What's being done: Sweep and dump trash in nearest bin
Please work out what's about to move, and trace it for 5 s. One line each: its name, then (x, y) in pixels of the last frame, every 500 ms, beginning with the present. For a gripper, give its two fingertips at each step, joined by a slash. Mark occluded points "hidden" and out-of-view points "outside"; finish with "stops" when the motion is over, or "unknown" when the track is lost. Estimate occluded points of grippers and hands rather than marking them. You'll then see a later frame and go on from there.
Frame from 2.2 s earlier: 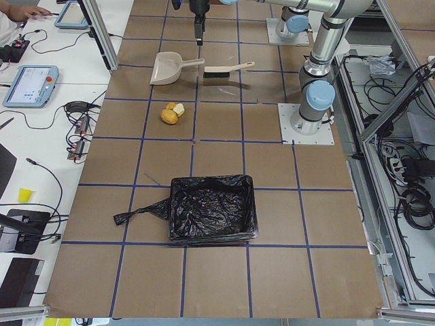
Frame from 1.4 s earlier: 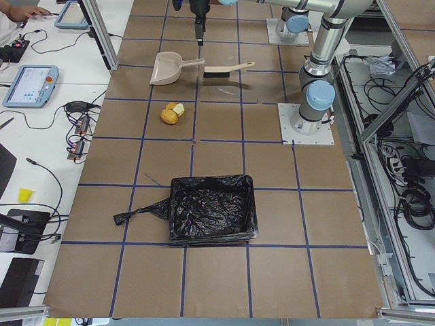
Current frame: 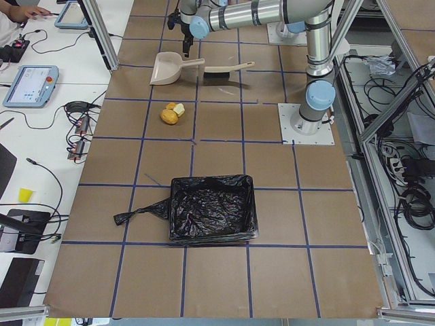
beige dustpan: (171, 67) (171, 67) (171, 67) (170, 66) (169, 64) (168, 63) (166, 63) (163, 67) (164, 90) (165, 113) (168, 129)
robot's left gripper: (187, 58)/(191, 47) (191, 66)/(194, 55) (194, 68)/(197, 57) (196, 69)/(198, 60) (196, 68)/(198, 61) (195, 65)/(196, 61) (193, 62)/(194, 57) (190, 71)/(192, 66) (187, 97)/(191, 93) (186, 129)/(192, 125) (182, 148)/(189, 145)
robot's right gripper: outside outside outside outside outside outside outside outside (219, 18)/(218, 9) (233, 37)/(232, 28) (240, 62)/(239, 52)

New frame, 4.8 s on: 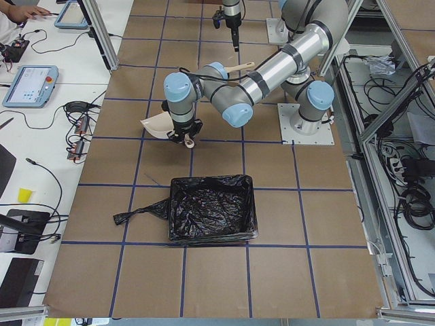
beige dustpan: (165, 127) (171, 131) (174, 135) (175, 138) stops
beige brush with black bristles: (224, 70) (224, 70) (224, 70) (224, 71) (222, 70) (212, 65) (200, 68) (186, 77) (178, 88) (172, 100) (168, 109)
robot's left gripper: (184, 143)/(191, 140) (181, 153)/(188, 150) (182, 160)/(189, 158) (181, 165)/(188, 163) (181, 164)/(188, 162) (177, 161)/(184, 160) stops
robot's right gripper: (237, 52)/(236, 43) (243, 69)/(241, 58) (245, 71)/(243, 61) (248, 72)/(245, 63) (245, 70)/(244, 67) (233, 64)/(232, 61) (216, 70)/(217, 66) (206, 83)/(207, 80) (198, 96)/(199, 92) (193, 102)/(194, 98) (196, 109)/(195, 105)

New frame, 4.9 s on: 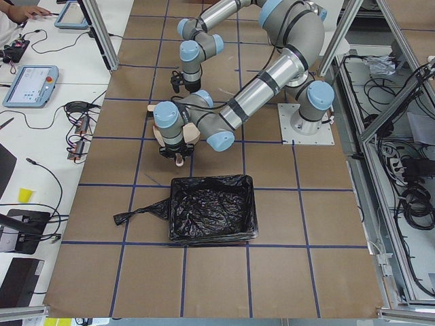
beige dustpan: (177, 137) (177, 136) (178, 135) (178, 134) (178, 134) (178, 134) (178, 133) (178, 131) (180, 133) (190, 146) (200, 159)
beige brush with black bristles: (167, 110) (175, 104) (182, 97) (189, 91) (187, 101) (184, 111) (183, 113) (180, 96) (182, 78) (196, 72) (209, 66)
robot's left gripper: (177, 160)/(184, 159) (178, 159)/(185, 159) (180, 159)/(187, 158) (180, 159)/(187, 158) (180, 159)/(187, 158) (180, 159)/(187, 158) (181, 158)/(187, 157) (182, 155)/(189, 154) (186, 153)/(192, 151) (196, 156)/(203, 153) (217, 179)/(224, 174)
robot's right gripper: (196, 108)/(195, 104) (206, 117)/(204, 114) (208, 109)/(207, 106) (215, 93)/(216, 89) (221, 102)/(222, 99) (213, 113)/(213, 110) (210, 116)/(209, 113) (207, 101)/(206, 98) (209, 65)/(210, 62) (232, 61)/(232, 57) (241, 58)/(241, 55)

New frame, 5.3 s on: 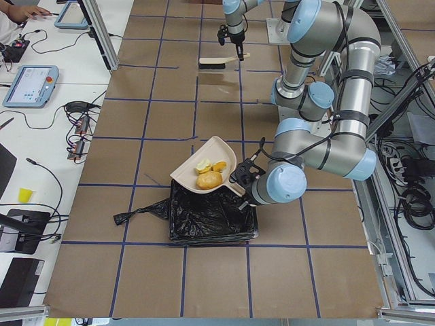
beige dustpan: (207, 168) (215, 193) (221, 213) (222, 220) (220, 210) (193, 166) (168, 124) (162, 104) (160, 91) (159, 79) (162, 70)
golden oval bread roll: (209, 180) (218, 200) (217, 209) (199, 198) (212, 226) (225, 224) (236, 219) stops
small orange food scrap: (219, 166) (229, 187) (228, 198) (205, 192) (205, 196) stops
pale yellow food scrap: (203, 166) (213, 187) (218, 199) (217, 193) stops
robot's left gripper: (242, 200)/(248, 194) (264, 223)/(271, 216) (253, 232)/(260, 225) (254, 236)/(262, 229) (255, 225)/(263, 219) (226, 179)/(234, 174) (189, 130)/(197, 126) (183, 104)/(189, 99) (183, 87)/(187, 82) (184, 73)/(187, 69) (191, 63)/(192, 59)
robot's right gripper: (241, 61)/(241, 58) (242, 63)/(242, 59) (243, 64)/(242, 58) (241, 63)/(239, 54) (227, 41)/(226, 33) (222, 4)/outside outside outside stops

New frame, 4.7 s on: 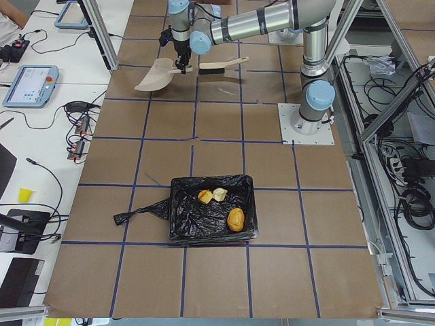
beige dustpan: (158, 75) (163, 68) (168, 61) (170, 61) stops
robot's left gripper: (186, 69)/(188, 64) (191, 62)/(192, 58) (192, 59)/(194, 55) (193, 57)/(196, 50) (191, 57)/(195, 45) (197, 51)/(200, 38) (205, 53)/(205, 39) (205, 52)/(205, 38) stops

